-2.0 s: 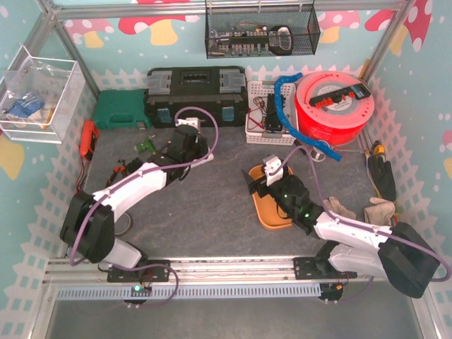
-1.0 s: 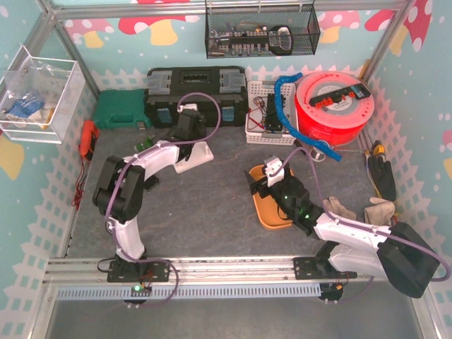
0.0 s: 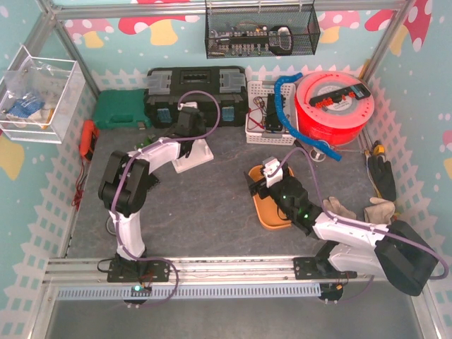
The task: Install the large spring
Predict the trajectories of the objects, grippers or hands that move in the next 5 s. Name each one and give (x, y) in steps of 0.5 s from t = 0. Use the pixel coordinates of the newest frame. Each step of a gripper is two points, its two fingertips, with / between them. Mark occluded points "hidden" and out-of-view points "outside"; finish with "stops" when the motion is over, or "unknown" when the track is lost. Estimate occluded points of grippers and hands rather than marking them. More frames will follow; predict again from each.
robot's left gripper: (193, 124)/(200, 124) (194, 127)/(201, 126) (194, 130)/(202, 129) (190, 128)/(204, 127) (182, 144)/(205, 142) (183, 160)/(207, 161) (181, 156)/(206, 156) stops
robot's right gripper: (245, 173)/(269, 159) (245, 174)/(269, 160) (244, 175)/(268, 161) (248, 172)/(272, 160) (265, 169)/(285, 165) (264, 179)/(277, 177) (263, 184)/(273, 182) (263, 185)/(273, 182) (264, 188)/(274, 186) (266, 191)/(275, 190) (264, 189)/(274, 186)

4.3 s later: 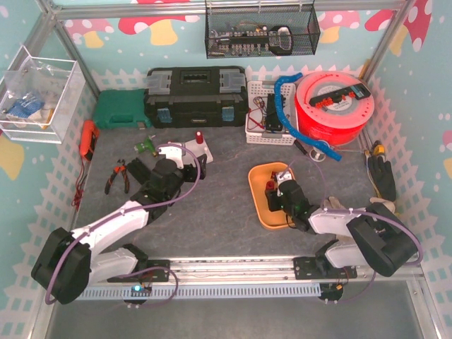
large red spring: (270, 186) (270, 184) (269, 181) (266, 178) (252, 177) (249, 180) hidden hidden (262, 177) (261, 177) (259, 179)
robot's left gripper: (182, 155)/(206, 156) (182, 155)/(206, 156) (182, 156)/(206, 157) (180, 158)/(204, 159) (213, 156)/(229, 163) (241, 161)/(256, 168) (251, 168)/(264, 172) (256, 169)/(267, 174) (260, 170)/(262, 171) (257, 169)/(266, 173) (237, 155)/(242, 166)
robot's right gripper: (266, 192)/(276, 190) (265, 189)/(274, 186) (266, 189)/(272, 187) (264, 181)/(270, 178) (247, 183)/(252, 177) (246, 184)/(251, 179) (250, 180)/(256, 177) (253, 179)/(259, 176) (254, 182)/(260, 179) (256, 182)/(262, 179) (257, 185)/(263, 181)

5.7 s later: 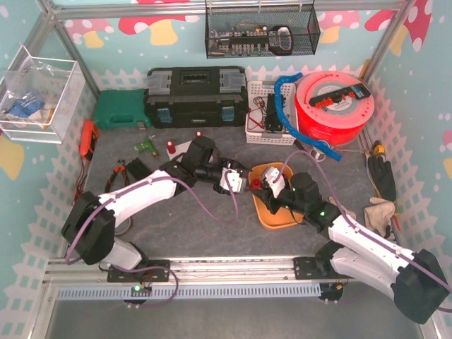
large red spring: (256, 184) (266, 182) hidden hidden hidden hidden hidden hidden (268, 183) (261, 178) (265, 177)
robot's left gripper: (251, 172)/(247, 190) (258, 166)/(257, 184) (267, 157)/(279, 170) (268, 160)/(280, 172) (271, 163)/(282, 175) (272, 169)/(280, 178) (271, 177)/(276, 182) (269, 179)/(274, 183) (266, 179)/(271, 183) (257, 171)/(263, 175) (257, 171)/(263, 176)
robot's right gripper: (252, 190)/(257, 185) (262, 186)/(268, 181) (271, 176)/(278, 173) (272, 175)/(279, 172) (272, 176)/(279, 173) (272, 180)/(279, 177) (269, 185)/(275, 182) (268, 188)/(274, 185) (267, 191)/(273, 187) (267, 187)/(268, 187) (269, 187)/(269, 186)

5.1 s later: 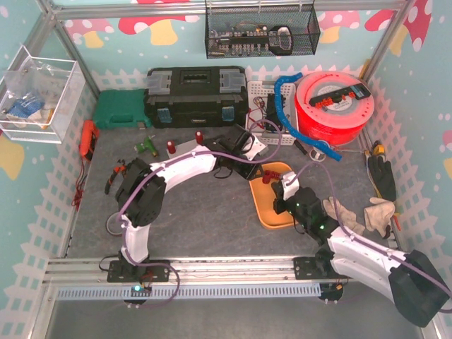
robot's left gripper: (256, 170)/(263, 175) (268, 166)/(275, 173) (265, 166)/(274, 173) (265, 172)/(271, 177) (266, 173)/(271, 177) (271, 155)/(277, 159) (235, 138)/(242, 140) (176, 144)/(183, 143) (171, 149)/(178, 148) stops
robot's right gripper: (272, 185)/(273, 184) (282, 176)/(291, 174) (292, 174)/(314, 175) (291, 175)/(313, 176) (291, 176)/(314, 177) (285, 170)/(311, 169) (264, 170)/(288, 163) (257, 181)/(279, 171) stops

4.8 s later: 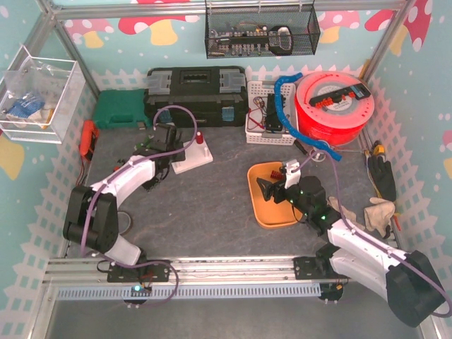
robot's left gripper: (172, 150)/(178, 149) (175, 156)/(181, 155) (171, 150)/(178, 149) (169, 156)/(176, 155) (170, 161)/(180, 160) (159, 154)/(184, 149) (152, 152)/(177, 147) (160, 158)/(183, 155) (193, 160)/(213, 163) (197, 163)/(217, 168) (197, 161)/(217, 166)
robot's right gripper: (258, 179)/(279, 169) (258, 178)/(280, 169) (259, 178)/(281, 169) (259, 178)/(281, 169) (259, 178)/(281, 169) (257, 183)/(278, 176) (253, 176)/(274, 171) (252, 169)/(274, 161) (268, 184)/(281, 179) (269, 178)/(280, 174) (265, 179)/(279, 174)

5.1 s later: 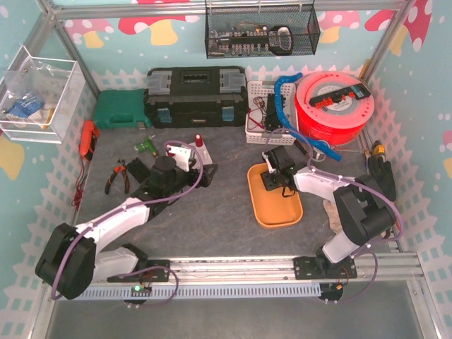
large red spring: hidden hidden hidden (262, 165) (234, 173) (225, 177) (222, 181) (214, 171) (201, 156) (198, 150) hidden
robot's left gripper: (196, 161)/(217, 166) (195, 160)/(216, 165) (192, 159)/(213, 163) (195, 159)/(212, 162) (213, 171)/(224, 177) (220, 173)/(229, 178) (225, 177)/(229, 179) (212, 167)/(216, 168) (193, 155)/(199, 155) (192, 143)/(199, 143) (198, 146)/(204, 147)
robot's right gripper: (264, 181)/(278, 175) (266, 181)/(276, 177) (272, 179)/(279, 176) (256, 170)/(262, 166) (231, 177)/(236, 171) (222, 181)/(227, 174) (222, 183)/(226, 176) (215, 190)/(231, 168) (230, 188)/(252, 173) (242, 179)/(268, 169) (255, 173)/(283, 166)

